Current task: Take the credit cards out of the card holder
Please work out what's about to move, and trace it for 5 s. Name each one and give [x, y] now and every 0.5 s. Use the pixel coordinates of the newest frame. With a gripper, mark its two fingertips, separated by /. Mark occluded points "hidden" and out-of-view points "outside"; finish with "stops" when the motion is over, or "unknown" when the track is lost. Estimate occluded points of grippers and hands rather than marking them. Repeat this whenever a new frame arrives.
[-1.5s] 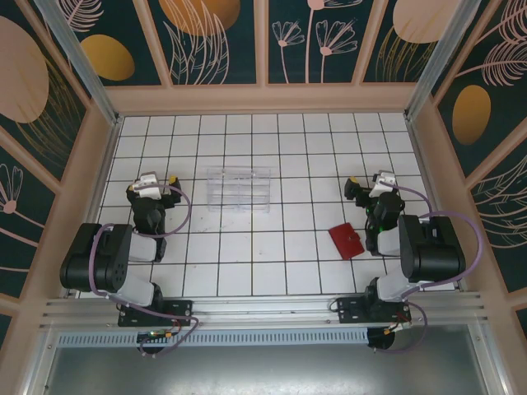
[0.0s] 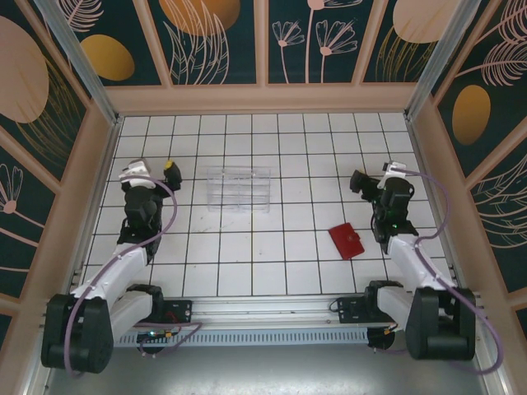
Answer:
red card holder: [347, 241] [343, 243] [340, 244] [314, 253] [302, 253] [302, 253] [300, 250] [298, 237] [296, 217] [290, 188] [287, 192]
robot's left gripper: [138, 170]/[167, 160] [210, 183]/[234, 182] [249, 221]/[271, 221] [266, 229]/[284, 228] [279, 242]/[291, 241] [287, 247]/[298, 246] [293, 248]/[302, 246] [298, 237]/[303, 236] [295, 213]/[297, 213] [287, 182]/[288, 184] [288, 182]/[289, 186]
robot's right gripper: [360, 174]/[388, 180] [350, 206]/[371, 222] [331, 222]/[352, 236] [308, 239]/[326, 249] [304, 249]/[316, 254] [305, 251]/[313, 255] [304, 247]/[311, 251] [303, 235]/[310, 239] [302, 210]/[310, 214] [311, 200]/[319, 187] [296, 215]/[298, 197]

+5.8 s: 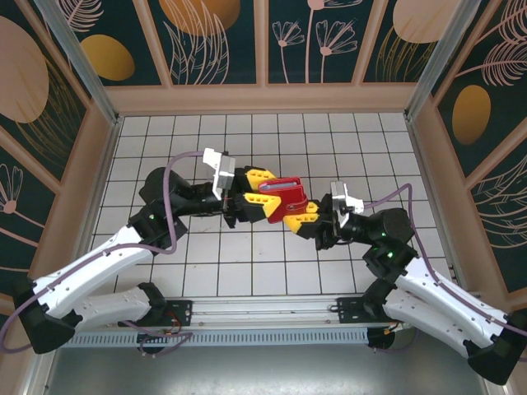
red card holder: [283, 200] [282, 202] [281, 189] [278, 171] [277, 159] [278, 158] [279, 159] [278, 163] [277, 168] [275, 178] [275, 188]
robot's left gripper: [278, 180]/[278, 195] [278, 183]/[277, 197] [277, 176]/[278, 179] [270, 148]/[272, 150] [271, 148]/[273, 150] [274, 147]/[276, 149] [275, 147]/[277, 149] [273, 150]/[275, 153] [273, 156]/[275, 159] [271, 165]/[272, 168] [271, 175]/[271, 179]
robot's right gripper: [287, 216]/[287, 213] [286, 219]/[286, 216] [292, 207]/[299, 188] [292, 176]/[306, 159] [281, 168]/[301, 148] [283, 164]/[304, 144] [291, 159]/[313, 141] [311, 151]/[335, 138] [314, 164]/[334, 147] [292, 179]/[307, 158] [300, 183]/[305, 174]

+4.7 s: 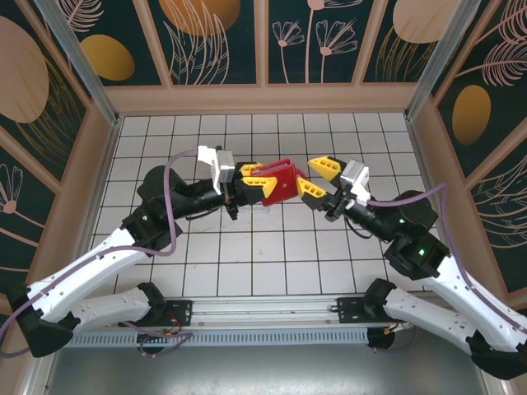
red card holder: [275, 182] [274, 193] [268, 217] [268, 223] [268, 225] [268, 223] [262, 214] [260, 217] [265, 231] [269, 242] [273, 243]
black credit card: hidden hidden hidden hidden hidden hidden [255, 214] [257, 222] [260, 234] [263, 244] [266, 244]
robot's left gripper: [271, 170]/[272, 174] [270, 180]/[270, 185] [265, 207]/[264, 212] [266, 214]/[264, 220] [268, 215]/[266, 220] [268, 216]/[266, 222] [255, 172]/[260, 208] [233, 162]/[254, 182] [227, 165]/[251, 174] [235, 185]/[257, 186] [215, 187]/[239, 183]
robot's right gripper: [299, 178]/[310, 163] [298, 188]/[301, 181] [298, 216]/[299, 205] [291, 223]/[290, 213] [289, 228]/[287, 216] [288, 223]/[288, 221] [277, 206]/[277, 205] [275, 208]/[275, 208] [269, 216]/[269, 216] [290, 232]/[290, 232] [305, 217]/[321, 220]

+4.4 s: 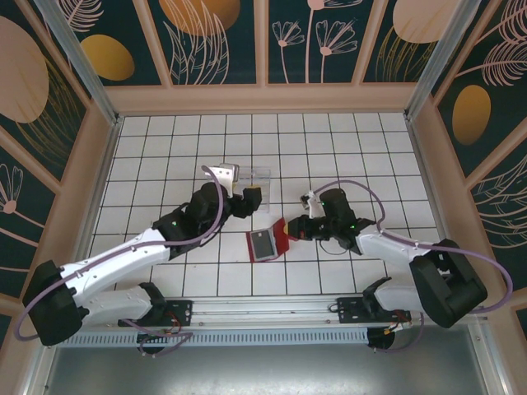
clear acrylic card rack: [239, 189] [239, 189] [239, 189] [247, 191] [256, 193] [256, 191] [258, 186] stops
robot's left gripper: [234, 182]/[256, 184] [223, 191]/[246, 187] [197, 175]/[222, 167] [220, 173]/[239, 166] [219, 176]/[238, 168] [225, 183]/[243, 177] [227, 185]/[244, 178] [233, 196]/[246, 192] [248, 234]/[255, 231] [260, 239]/[264, 237] [259, 240]/[262, 240]
robot's right gripper: [285, 230]/[285, 230] [301, 229]/[317, 232] [309, 206]/[325, 209] [309, 206]/[325, 209] [297, 205]/[312, 208] [277, 184]/[290, 188] [279, 173]/[291, 176] [277, 188]/[287, 189] [279, 233]/[284, 234] [277, 237]/[280, 238] [275, 242]/[277, 242]

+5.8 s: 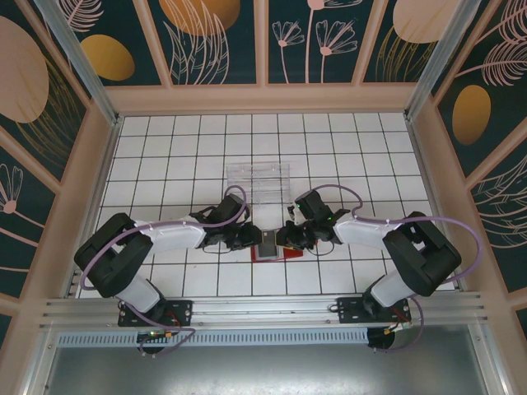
black credit card: [267, 244] [267, 244] [267, 244] [267, 244] [267, 244] [266, 244] [264, 246] [264, 245] [265, 244] [267, 242] [278, 239]
robot's right gripper: [276, 244]/[280, 245] [276, 244]/[280, 245] [276, 244]/[280, 245] [272, 241]/[276, 242] [273, 242]/[277, 243] [271, 244]/[275, 245] [271, 247]/[274, 248] [271, 243]/[272, 244] [271, 240]/[273, 241] [273, 239]/[273, 239] [285, 236]/[286, 236]

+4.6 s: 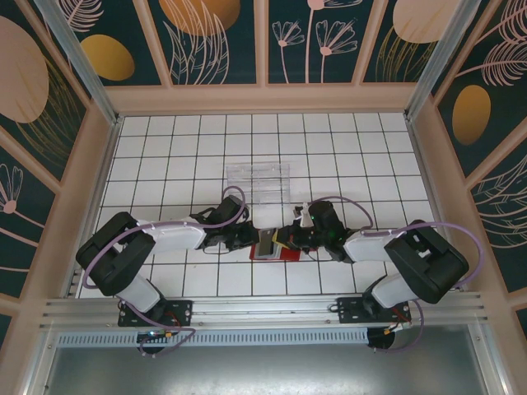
black credit card: [267, 242] [281, 239] [292, 234] [289, 209] [286, 185] [280, 185] [275, 185] stops
robot's left gripper: [257, 239]/[258, 238] [256, 240]/[258, 239] [257, 239]/[260, 238] [254, 233]/[256, 232] [240, 230]/[243, 230] [233, 235]/[236, 234] stops
robot's right gripper: [274, 239]/[274, 239] [288, 236]/[288, 236] [297, 232]/[297, 232] [301, 202]/[302, 202] [289, 185]/[289, 184] [277, 178]/[277, 178] [272, 181]/[272, 181] [273, 185]/[273, 184] [273, 186]/[273, 185] [273, 187]/[272, 182] [272, 173]/[271, 167]

